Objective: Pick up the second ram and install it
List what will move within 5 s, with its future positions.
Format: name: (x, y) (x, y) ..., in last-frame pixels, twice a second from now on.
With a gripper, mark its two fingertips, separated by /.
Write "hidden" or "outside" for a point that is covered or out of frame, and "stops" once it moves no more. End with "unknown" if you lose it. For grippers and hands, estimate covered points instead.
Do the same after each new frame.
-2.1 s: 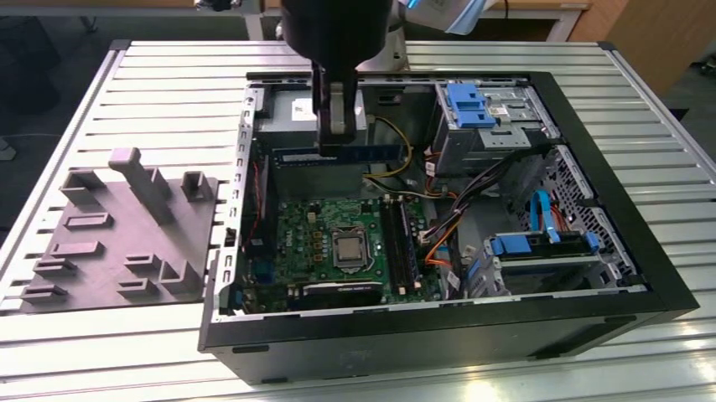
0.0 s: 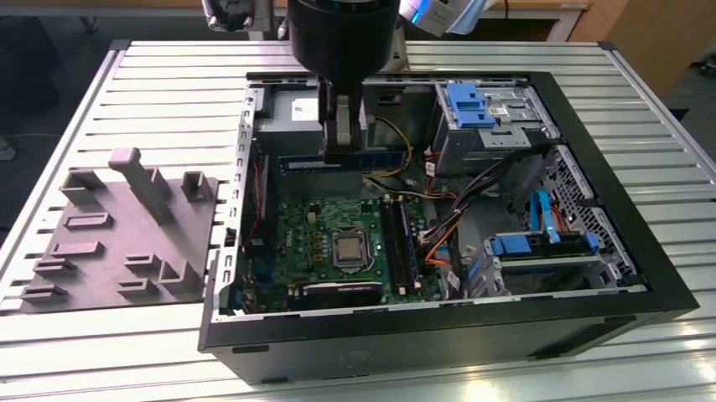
dark blue RAM stick: (341, 162) (341, 163) (341, 164) (342, 166) (342, 168) (342, 169) (342, 171) (343, 172) (344, 174) (346, 176) (348, 179)
gripper: (334, 156)/(334, 158) (334, 157)/(334, 158) (334, 158)/(335, 159) (335, 159)/(335, 161) (335, 162)/(335, 164) (335, 164)/(335, 165) (335, 165)/(335, 167) (335, 166)/(335, 168) (335, 168)/(335, 170) (337, 172)/(337, 173) (339, 174)/(339, 175)

